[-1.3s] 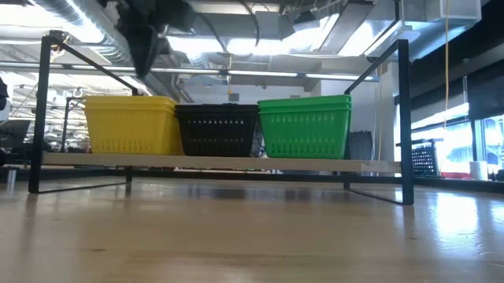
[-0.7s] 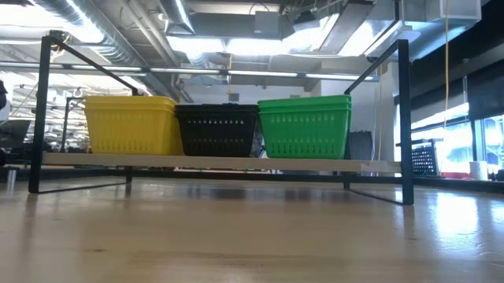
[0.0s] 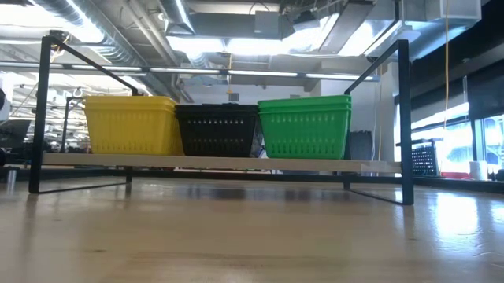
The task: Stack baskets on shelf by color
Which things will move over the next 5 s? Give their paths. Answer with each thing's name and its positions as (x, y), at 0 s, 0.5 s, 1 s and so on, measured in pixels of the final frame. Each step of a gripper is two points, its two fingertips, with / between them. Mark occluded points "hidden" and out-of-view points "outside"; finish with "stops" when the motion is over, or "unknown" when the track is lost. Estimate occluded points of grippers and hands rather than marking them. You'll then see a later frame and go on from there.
robot's left gripper: outside outside outside outside outside outside outside (126, 17)/(126, 17) (115, 17)/(115, 17) (117, 41)/(117, 41) (117, 49)/(117, 49)
robot's right gripper: outside outside outside outside outside outside (433, 2)/(433, 2) outside outside (442, 6)/(442, 6) (442, 6)/(442, 7)

